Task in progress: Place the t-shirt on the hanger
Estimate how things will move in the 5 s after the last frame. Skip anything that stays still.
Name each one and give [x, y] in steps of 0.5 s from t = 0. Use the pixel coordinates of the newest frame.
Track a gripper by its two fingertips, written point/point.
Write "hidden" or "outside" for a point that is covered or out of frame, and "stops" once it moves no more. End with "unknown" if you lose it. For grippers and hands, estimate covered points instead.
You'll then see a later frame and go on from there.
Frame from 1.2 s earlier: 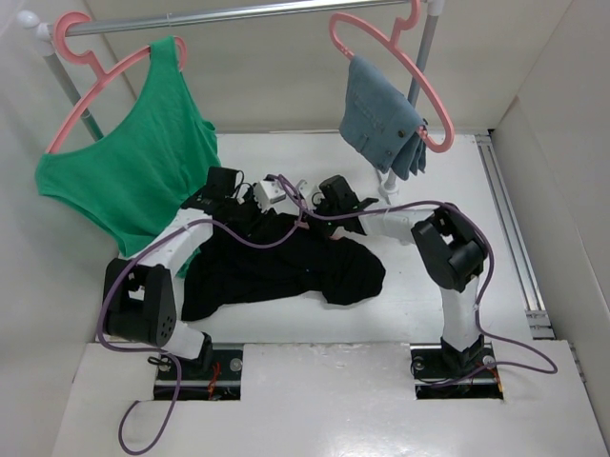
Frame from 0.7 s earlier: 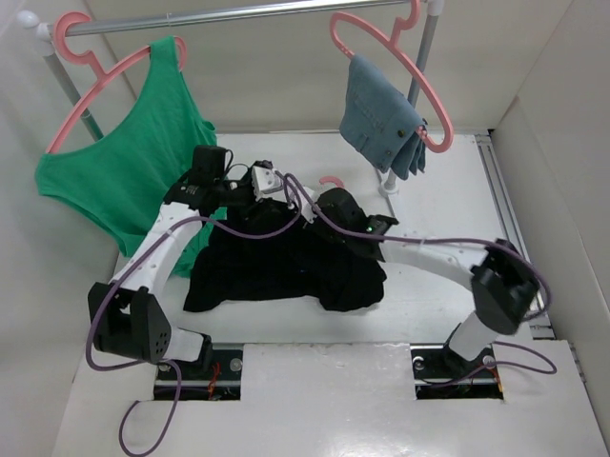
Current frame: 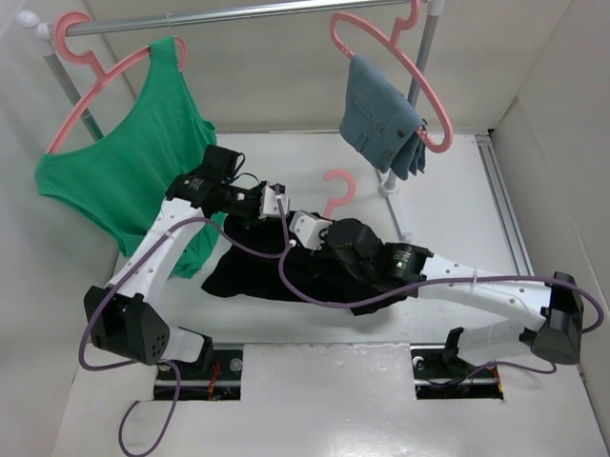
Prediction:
black t-shirt: [300, 264] [304, 264] [305, 264] [303, 261] [303, 255] [319, 226] [337, 171] [330, 134] [323, 129] [327, 139] [332, 146]
pink t-shirt hanger: [319, 228] [322, 228] [323, 229] [322, 226] [326, 216] [340, 168] [349, 89] [345, 55] [339, 49] [341, 58] [344, 63]
robot's left gripper: [286, 213]/[285, 220] [284, 213]/[283, 219] [283, 215]/[283, 219] [276, 214]/[276, 218] [275, 201]/[276, 205] [259, 162]/[270, 193] [213, 116]/[251, 142] [216, 132]/[253, 159] [214, 140]/[252, 167] [217, 157]/[253, 182] [226, 225]/[258, 237]
robot's right gripper: [330, 225]/[332, 221] [335, 238]/[354, 201] [345, 243]/[356, 210] [334, 226]/[337, 217] [356, 224]/[356, 223] [364, 191]/[364, 191] [383, 123]/[384, 122] [364, 76]/[364, 76] [348, 74]/[349, 74] [341, 114]/[385, 89] [314, 238]/[334, 206]

